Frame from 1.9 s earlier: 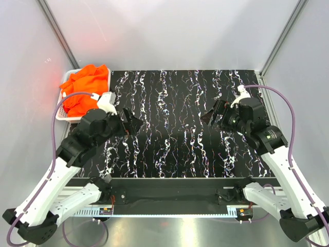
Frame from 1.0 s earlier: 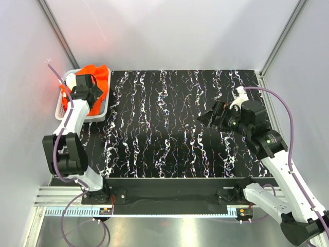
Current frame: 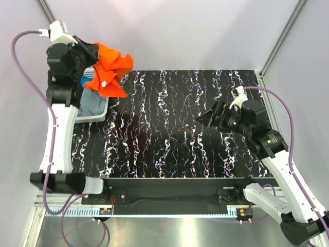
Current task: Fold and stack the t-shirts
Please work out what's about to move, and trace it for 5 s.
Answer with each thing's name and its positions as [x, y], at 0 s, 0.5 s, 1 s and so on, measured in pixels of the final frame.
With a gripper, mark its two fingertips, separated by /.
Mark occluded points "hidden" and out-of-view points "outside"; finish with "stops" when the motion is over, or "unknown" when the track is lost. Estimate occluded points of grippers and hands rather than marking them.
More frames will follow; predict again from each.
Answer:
orange t-shirt: [108, 70] [151, 124] [161, 137] [161, 137] [161, 137] [161, 137] [161, 137] [160, 134] [154, 128] [152, 131] [152, 131]
robot's left gripper: [98, 46]/[98, 46] [154, 140]/[157, 140] [135, 136]/[147, 133] [136, 133]/[146, 129] [153, 100]/[161, 101] [161, 102]/[167, 103] [161, 104]/[167, 105] [164, 93]/[164, 93] [132, 100]/[132, 100] [128, 131]/[128, 131] [127, 138]/[127, 138]
robot's right gripper: [197, 119]/[210, 121] [199, 117]/[213, 122] [190, 121]/[201, 124] [186, 124]/[195, 125] [185, 125]/[194, 127] [184, 125]/[193, 127] [185, 126]/[194, 127] [187, 123]/[196, 125] [181, 103]/[191, 107] [167, 107]/[177, 109] [157, 104]/[166, 106]

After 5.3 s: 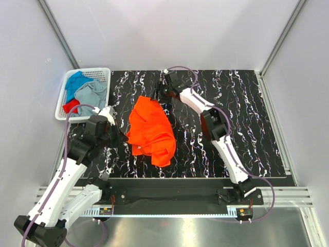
orange t-shirt: [152, 131] [153, 129] [166, 119] [173, 121] [176, 125] [177, 125] [174, 120] [168, 102] [178, 129] [174, 129] [165, 96]
robot's left gripper: [128, 138]/[128, 138] [125, 134]/[125, 134] [124, 96]/[124, 96] [133, 140]/[133, 140] [136, 141]/[136, 141] [136, 141]/[136, 141] [135, 135]/[135, 135] [107, 62]/[107, 62] [84, 81]/[84, 81] [115, 49]/[115, 49] [109, 40]/[109, 40]
robot's right gripper: [151, 101]/[159, 102] [157, 101]/[157, 101] [204, 84]/[204, 84] [207, 127]/[214, 131] [215, 126]/[220, 131] [215, 125]/[217, 127] [223, 122]/[223, 122] [264, 66]/[264, 66] [299, 98]/[299, 98] [251, 67]/[251, 67] [254, 56]/[254, 56]

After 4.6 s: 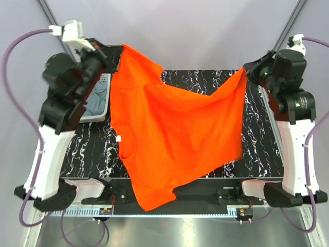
orange t-shirt: [172, 127] [163, 86] [162, 109] [175, 133] [182, 134] [187, 124] [188, 121] [190, 125] [191, 127] [193, 128] [193, 129]
robot's left gripper: [120, 45]/[120, 45] [102, 47]/[102, 47] [63, 70]/[63, 70] [101, 41]/[101, 41] [140, 83]/[140, 83] [146, 75]/[146, 75] [146, 82]/[146, 82] [153, 93]/[153, 93] [151, 109]/[151, 109] [153, 120]/[153, 120] [154, 129]/[154, 129]
robot's right gripper: [247, 65]/[247, 65] [257, 58]/[257, 58] [284, 86]/[284, 86] [263, 67]/[263, 67] [228, 91]/[228, 91] [224, 79]/[224, 79] [227, 77]/[227, 77] [229, 86]/[229, 86] [231, 93]/[231, 93] [233, 93]/[233, 93] [233, 96]/[233, 96]

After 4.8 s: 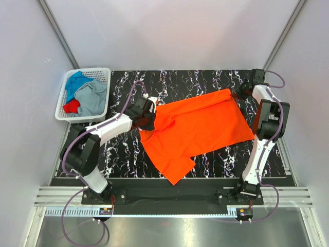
robot's left gripper: [154, 128]/[154, 128] [155, 129]/[155, 129] [156, 128]/[156, 128] [158, 137]/[167, 137] [142, 123]/[151, 120] [139, 117]/[147, 115] [138, 104]/[148, 101] [143, 113]/[150, 110] [145, 114]/[151, 112] [147, 113]/[148, 113] [148, 112]/[148, 112]
robot's right gripper: [233, 96]/[233, 96] [233, 96]/[233, 96] [235, 96]/[235, 96] [238, 93]/[242, 97] [230, 102]/[232, 103] [230, 108]/[231, 110] [208, 103]/[212, 107] [176, 111]/[183, 113] [173, 116]/[177, 117] [175, 116]/[175, 116] [174, 114]/[174, 114]

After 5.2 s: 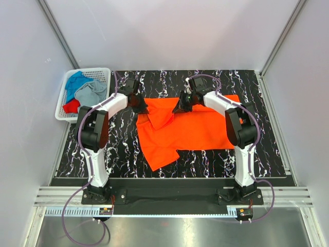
robot's left gripper: [148, 112]/[148, 112] [147, 117]/[147, 117] [148, 117]/[148, 117] [145, 124]/[150, 121] [145, 107]/[152, 104] [140, 105]/[146, 102] [142, 100]/[149, 97] [148, 105]/[156, 103] [150, 114]/[156, 113] [148, 113]/[154, 111] [150, 110]/[150, 110]
robot's right gripper: [174, 113]/[174, 113] [175, 114]/[175, 114] [176, 115]/[176, 115] [177, 119]/[181, 120] [195, 109]/[198, 111] [218, 105]/[221, 107] [220, 99]/[225, 102] [224, 103]/[230, 107] [226, 116]/[230, 118] [232, 117]/[235, 119] [234, 117]/[237, 119]

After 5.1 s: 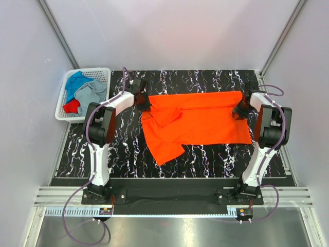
orange t-shirt: [193, 122] [193, 122] [193, 122] [193, 122] [193, 122] [193, 122] [193, 122] [193, 122] [193, 122] [194, 118] [195, 114]
robot's left gripper: [150, 110]/[150, 110] [149, 110]/[150, 110] [141, 103]/[149, 101] [146, 140]/[154, 139] [152, 162]/[160, 162] [158, 164]/[167, 165] [161, 161]/[169, 165] [164, 163]/[165, 164] [166, 156]/[166, 156] [160, 138]/[160, 138] [157, 119]/[157, 119]
robot's right gripper: [234, 117]/[237, 119] [235, 116]/[238, 119] [240, 112]/[246, 118] [251, 128]/[256, 137] [245, 136]/[249, 143] [245, 138]/[249, 146] [247, 143]/[247, 143] [247, 143]/[247, 143] [248, 142]/[248, 142] [248, 132]/[248, 132] [246, 120]/[246, 120]

